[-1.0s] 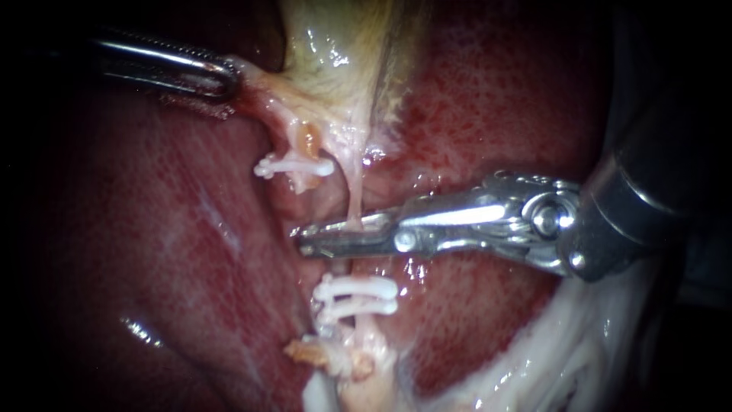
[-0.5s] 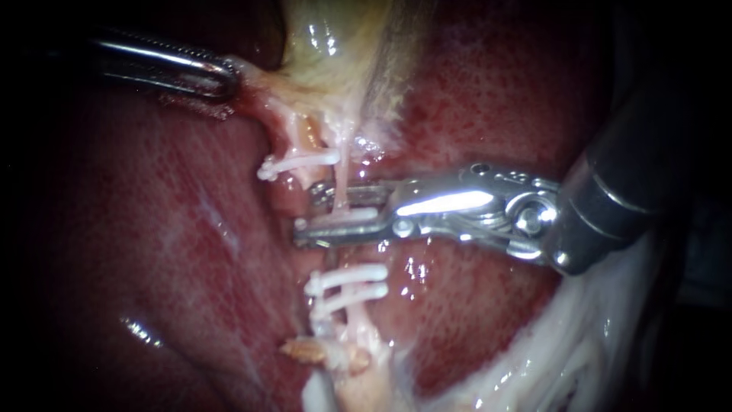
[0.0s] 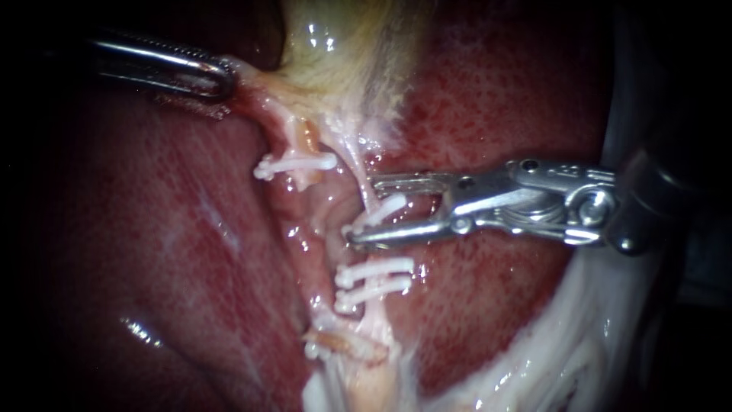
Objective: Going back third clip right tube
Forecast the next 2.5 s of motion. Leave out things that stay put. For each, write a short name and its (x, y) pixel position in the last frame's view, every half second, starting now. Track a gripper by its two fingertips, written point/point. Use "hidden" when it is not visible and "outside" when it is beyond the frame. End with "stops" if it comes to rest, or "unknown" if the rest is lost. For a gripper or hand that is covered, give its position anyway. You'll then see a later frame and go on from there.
white surgical clip: (376, 215) (384, 220) (369, 221) (341, 219) (340, 219) (348, 220)
thin pink tissue tube: (372, 223) (379, 225) (370, 225) (351, 224) (351, 224) (359, 227)
right gripper: (368, 183)/(348, 240) (376, 187)/(358, 248) (358, 192)/(345, 253) (324, 198)/(317, 257) (429, 192)/(430, 264) (450, 198)/(453, 271)

